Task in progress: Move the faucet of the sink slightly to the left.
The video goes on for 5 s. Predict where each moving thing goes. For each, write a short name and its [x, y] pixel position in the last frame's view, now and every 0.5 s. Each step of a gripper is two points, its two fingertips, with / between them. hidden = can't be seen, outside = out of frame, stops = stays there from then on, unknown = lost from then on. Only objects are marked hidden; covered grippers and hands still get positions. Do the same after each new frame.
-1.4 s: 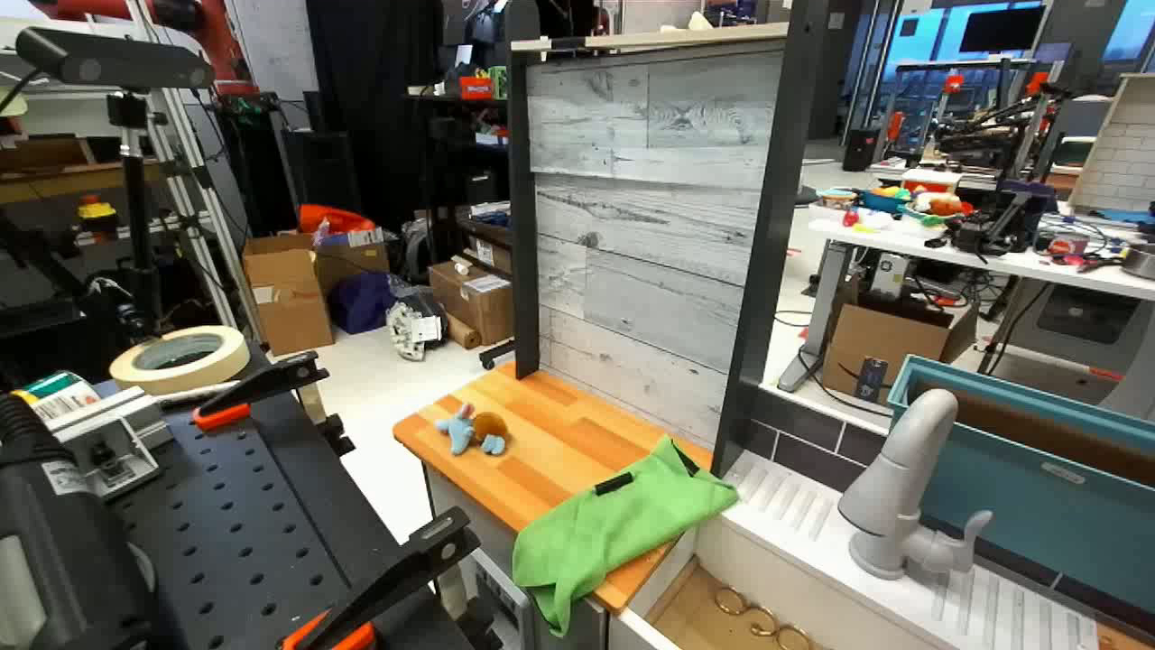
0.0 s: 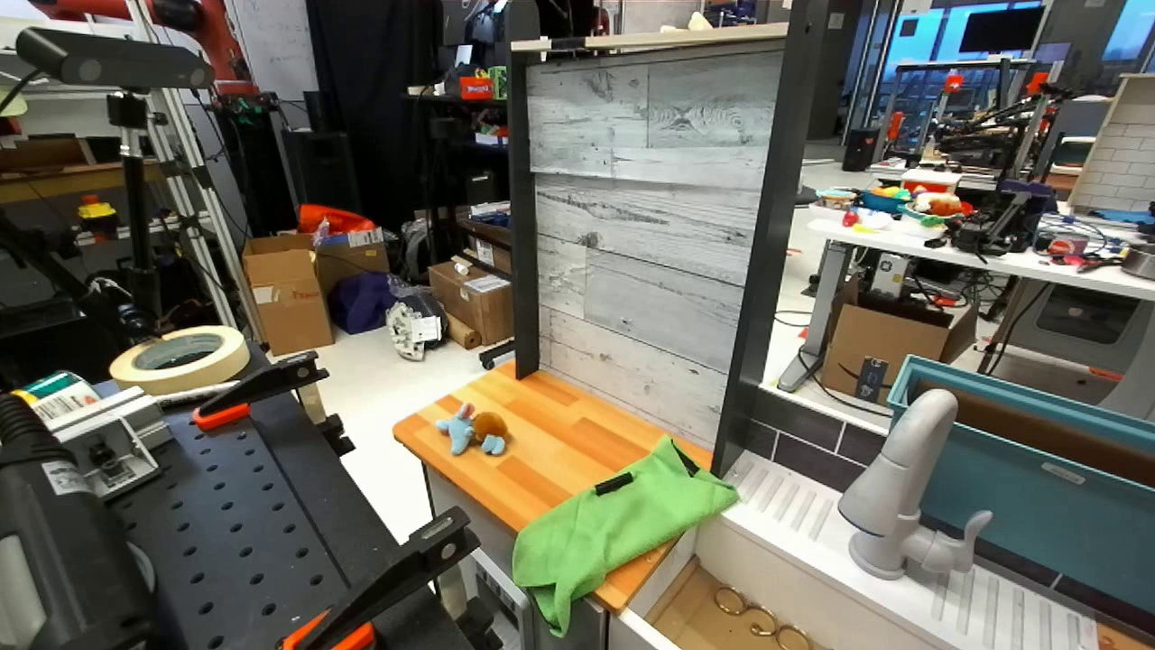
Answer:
gripper: outside outside [789, 28]/[640, 35] [898, 193]/[734, 162] [969, 350]/[808, 292] [997, 434]/[847, 366] [1020, 465]/[876, 399] [1002, 461]/[872, 402] [964, 463]/[866, 415] [921, 474]/[890, 457] [905, 468]/[880, 450]

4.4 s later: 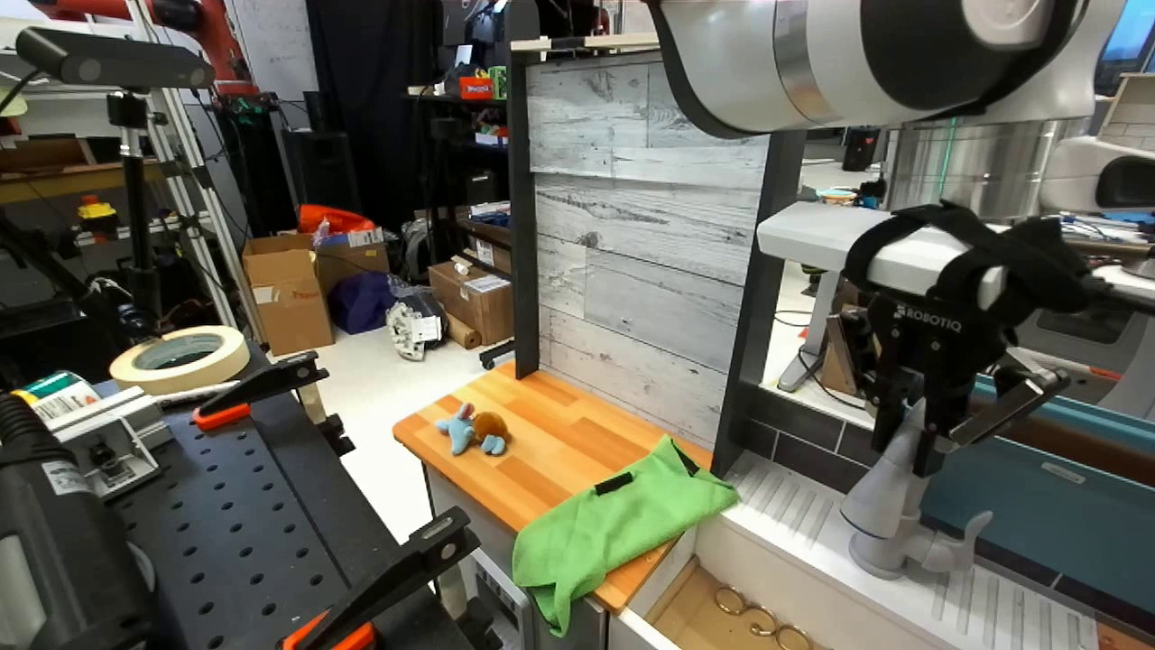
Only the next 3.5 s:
grey toy faucet: [899, 484] [896, 484] [888, 480] [884, 475] stops
gripper: [928, 475]/[887, 452] [911, 470]/[884, 453] [879, 453]/[862, 435] [855, 435]/[846, 419] [847, 422]/[843, 407] [846, 419]/[844, 405] [916, 403]/[909, 369] [1010, 418]/[984, 344]

